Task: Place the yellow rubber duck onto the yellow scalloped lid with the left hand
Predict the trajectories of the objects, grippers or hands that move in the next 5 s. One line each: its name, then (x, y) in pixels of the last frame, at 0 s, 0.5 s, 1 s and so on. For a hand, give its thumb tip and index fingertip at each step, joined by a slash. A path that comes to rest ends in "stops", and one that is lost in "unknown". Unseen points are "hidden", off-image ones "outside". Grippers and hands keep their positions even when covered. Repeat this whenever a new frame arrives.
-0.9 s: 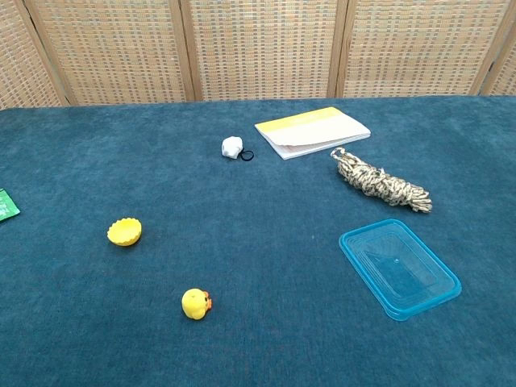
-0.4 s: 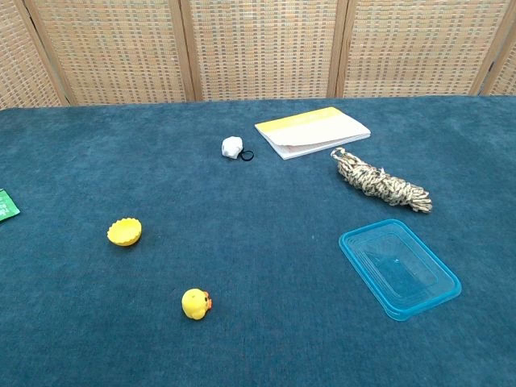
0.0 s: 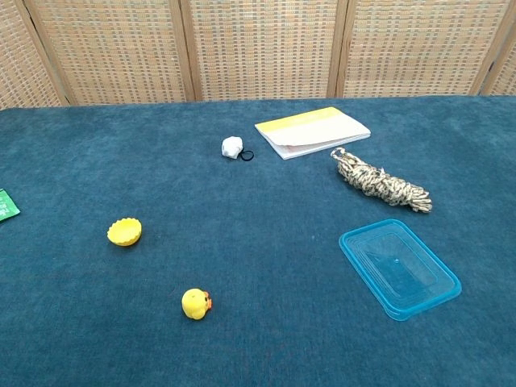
yellow rubber duck: (196, 304) (196, 304) (196, 304) (196, 304) (196, 304) (196, 304) (196, 304) (196, 304) (194, 305) (188, 304) (172, 279)
left robot hand: outside outside (0, 218)/(33, 115) (14, 280)/(110, 204) (71, 277)/(138, 239) (119, 292)/(175, 263) (154, 304)/(202, 281) (167, 310)/(212, 289) (174, 310)/(208, 297) (174, 308)/(201, 297) (158, 285)/(184, 273)

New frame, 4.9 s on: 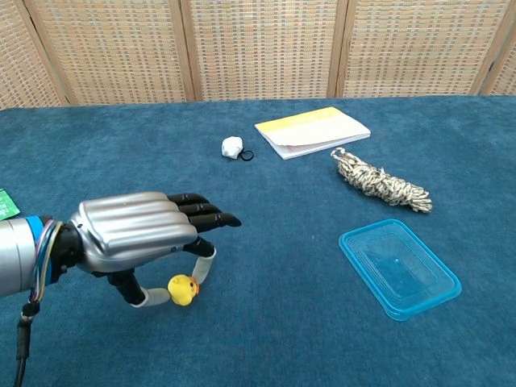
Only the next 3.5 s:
yellow rubber duck: (183, 289) (127, 237) (89, 200) (106, 215) (118, 224) (121, 227) stops
left robot hand: (169, 295)/(196, 283) (113, 243)/(138, 231) (77, 206)/(100, 193) (95, 220)/(117, 207) (105, 229)/(129, 216) (105, 222)/(142, 194) (83, 197)/(135, 128) outside

